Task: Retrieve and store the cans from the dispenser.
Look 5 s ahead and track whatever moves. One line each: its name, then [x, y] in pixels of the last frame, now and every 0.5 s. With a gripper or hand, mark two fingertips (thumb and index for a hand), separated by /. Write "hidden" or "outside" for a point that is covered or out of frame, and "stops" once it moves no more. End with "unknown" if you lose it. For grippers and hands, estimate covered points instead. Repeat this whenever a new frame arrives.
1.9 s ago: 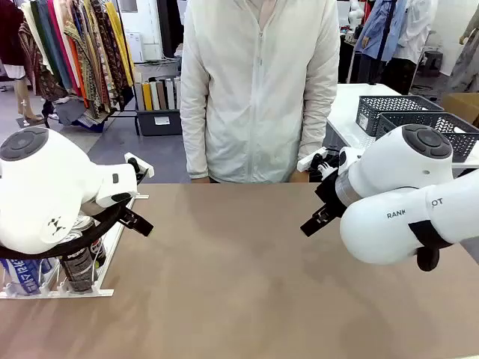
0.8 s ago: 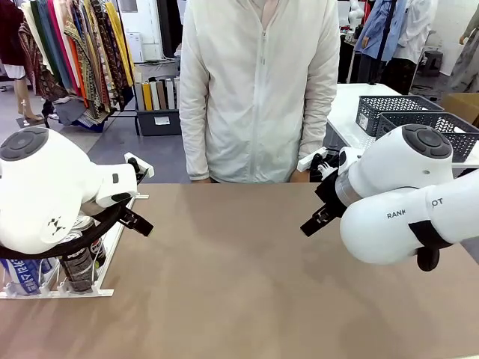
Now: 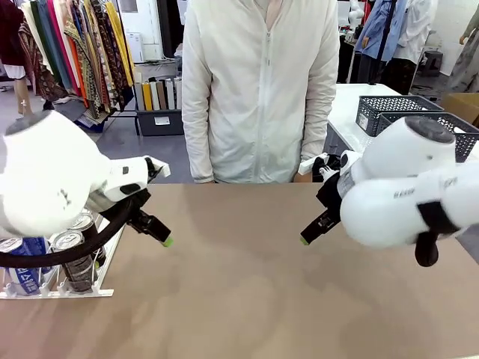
dark gray plastic basket: [428, 138] [428, 138] [428, 138] [426, 141] [417, 155] [395, 191] [382, 222] [382, 228] stops
hand on the left: [213, 198]/[208, 207] [264, 192]/[259, 202] [339, 164]/[339, 177] [409, 128]/[415, 145] [379, 139]/[385, 152] [340, 157]/[343, 175] [325, 174]/[324, 196] [296, 173]/[296, 187] [232, 182]/[229, 190] [214, 191]/[210, 200] [201, 196]/[196, 205]
hand on the right: [294, 189]/[298, 200] [312, 176]/[315, 183] [344, 146]/[351, 149] [381, 115]/[391, 116] [379, 124]/[387, 122] [375, 150]/[386, 147] [380, 175]/[391, 171] [353, 176]/[361, 175] [300, 181]/[306, 187] [286, 183]/[292, 192] [286, 185]/[290, 195]
robot's left gripper: [166, 243]/[143, 229] [140, 205]/[125, 217] outside outside outside outside [69, 227]/[28, 233] [78, 234]/[34, 237] [81, 243]/[38, 244] [90, 252]/[49, 253] [94, 251]/[54, 252]
robot's right gripper: [325, 226]/[301, 241] [344, 219]/[335, 211] [461, 189]/[478, 154] [470, 171]/outside [476, 171]/outside stops

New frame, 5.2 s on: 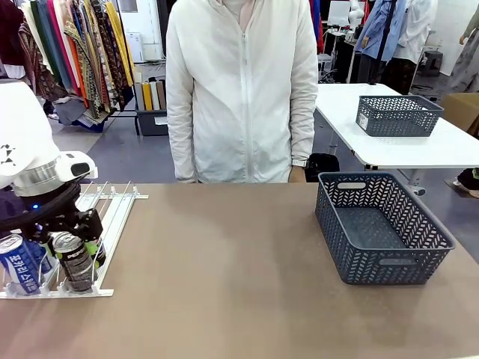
black Pepsi can: [76, 261] [76, 261] [71, 254] [36, 217] [21, 197] [72, 197] [180, 194] [234, 198] [242, 204] [237, 225] [239, 226]
black Pepsi can: [87, 242] [87, 242] [87, 242] [79, 256] [76, 261] stops
hand on the left: [197, 197]/[192, 206] [204, 197]/[199, 206] [212, 197]/[207, 206] [224, 194]/[219, 203] [228, 190]/[222, 200] [231, 189]/[226, 199] stops
hand on the right: [289, 186]/[293, 196] [289, 183]/[294, 193] [291, 179]/[296, 189] [301, 180]/[306, 188] [307, 182]/[312, 190] stops
robot's left gripper: [92, 252]/[56, 252] [86, 254]/[59, 254] [81, 246]/[53, 246] [26, 193]/outside [23, 178]/outside [42, 178]/[6, 183] [208, 184]/[178, 183] [253, 202]/[229, 196] [255, 201]/[230, 195] [249, 223]/[227, 217] [251, 224]/[229, 218]

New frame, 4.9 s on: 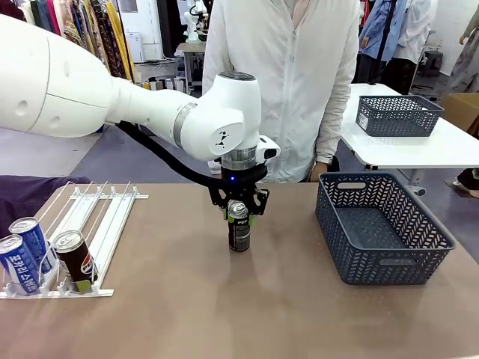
black Pepsi can: [239, 226] [240, 224] [240, 224] [241, 224] [250, 222] [296, 215] [343, 207] [370, 203] stops
hand on the left: [231, 189]/[226, 199] [231, 188]/[226, 198] [250, 175]/[245, 182] [253, 200]/[243, 208] [265, 218]/[251, 225] [308, 203]/[303, 208] [351, 188]/[356, 191] [351, 182]/[359, 184] [286, 188]/[289, 194] [221, 195]/[218, 203] [196, 198]/[190, 207]
hand on the right: [310, 181]/[314, 190] [310, 182]/[314, 191] [309, 182]/[314, 191] [309, 180]/[313, 187] [308, 178]/[313, 185] [308, 178]/[312, 184] [307, 177]/[312, 184] [304, 178]/[309, 185] [298, 181]/[303, 189] [292, 184]/[297, 193] [290, 186]/[295, 196]
robot's left gripper: [250, 224]/[229, 218] [259, 220]/[226, 212] [257, 193]/[222, 190] [173, 154]/[142, 168] [31, 145]/[29, 179] [25, 148]/[25, 183] [24, 146]/[24, 181] [31, 154]/[26, 185] [68, 208]/[33, 213] [75, 212]/[36, 216] [85, 226]/[43, 227]

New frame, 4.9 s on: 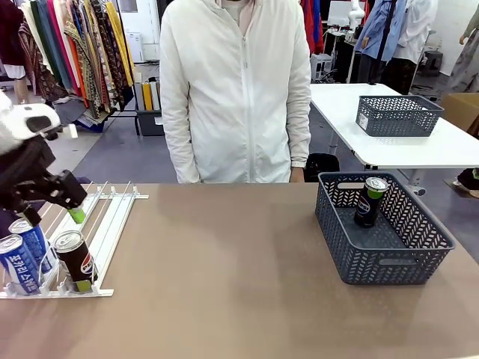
black Pepsi can: [76, 261] [76, 261] [76, 261] [76, 261] [76, 261] [76, 261] [70, 248] [30, 172] [29, 166] [117, 175] [210, 193]
hand on the left: [198, 198]/[193, 207] [184, 197]/[178, 206] [198, 197]/[192, 206] [207, 196]/[202, 205] [217, 194]/[212, 204] [221, 192]/[216, 201] [226, 191]/[221, 200] stops
hand on the right: [290, 186]/[295, 196] [290, 185]/[295, 194] [287, 182]/[292, 192] [294, 182]/[299, 191] [302, 182]/[307, 191] [310, 179]/[315, 186] [308, 183]/[313, 192] [315, 184]/[320, 193] stops
robot's left gripper: [80, 221]/[40, 223] [93, 231]/[50, 235] [89, 242]/[46, 245] [96, 253]/[54, 255] [95, 254]/[56, 256] [89, 258]/[62, 259] [83, 243]/[54, 245] [43, 166]/[8, 168] [42, 162]/[7, 164] [100, 164]/[70, 165] [230, 190]/[206, 186]

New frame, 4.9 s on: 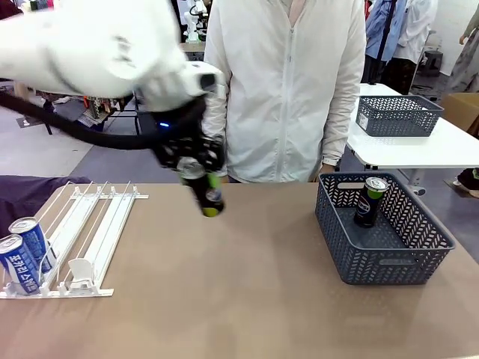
black Pepsi can: [201, 187] [247, 217] [241, 225] [238, 230] [236, 234] [235, 235] [235, 235] [236, 234] [298, 191] [340, 176] [342, 199]
hand on the left: [228, 192]/[223, 202] [228, 192]/[223, 202] [228, 192]/[222, 202] [228, 192]/[222, 202] [228, 192]/[222, 201] [241, 179]/[237, 187] [252, 176]/[241, 186] [249, 212]/[226, 224] [301, 173]/[300, 187] [334, 149]/[340, 164] [329, 164]/[328, 176]
hand on the right: [314, 184]/[319, 193] [313, 183]/[317, 192] [312, 183]/[317, 192] [312, 183]/[316, 192] [311, 183]/[316, 192] [310, 183]/[314, 192] [308, 182]/[312, 190] [305, 179]/[311, 186] stops
robot's left gripper: [212, 184]/[186, 182] [259, 217]/[237, 209] [253, 228]/[233, 218] [245, 234]/[225, 225] [248, 235]/[223, 224] [254, 206]/[220, 196] [157, 134]/[123, 146] outside outside outside outside

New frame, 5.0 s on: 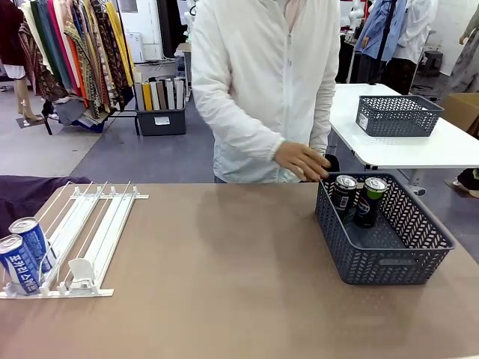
dark gray plastic basket: [382, 228] [382, 228] [382, 228] [382, 228] [382, 228] [391, 215] [413, 182] [423, 151] [428, 138] stops
black Pepsi can: [370, 202] [370, 202] [370, 202] [370, 202] [370, 202] [377, 191] [393, 163] [397, 140] [403, 131] stops
black Pepsi can: [342, 199] [342, 199] [342, 199] [342, 199] [342, 199] [352, 189] [375, 165] [392, 146] [406, 138] [411, 137] [411, 137]
blue Pocari Sweat can: [19, 265] [19, 265] [19, 265] [19, 265] [19, 265] [19, 265] [19, 265] [19, 264] [9, 250] hidden hidden
blue Pocari Sweat can: [33, 245] [33, 245] [33, 245] [33, 245] [33, 245] [33, 245] [33, 245] [33, 245] [33, 247] [27, 255] [20, 265]
hand on the left: [329, 164]/[328, 176] [227, 179]/[223, 186] [211, 190]/[206, 198] [220, 186]/[215, 193] [279, 173]/[275, 185] [339, 172]/[337, 192] [372, 155]/[377, 170] [401, 141]/[408, 150] [418, 135]/[424, 144] [363, 154]/[364, 163] [266, 182]/[260, 191]
hand on the right: [306, 177]/[311, 184] [293, 180]/[299, 189] [294, 182]/[299, 191] [306, 178]/[312, 185] [351, 174]/[363, 178] [391, 170]/[406, 173] [390, 143]/[405, 143] [382, 123]/[395, 121] [381, 116]/[389, 114] [362, 143]/[368, 143] [322, 179]/[328, 183]
robot's left gripper: outside outside outside [7, 229]/outside [21, 249]/outside [30, 258]/outside [32, 263]/outside [30, 262]/[6, 261] [25, 255]/[1, 255] outside outside

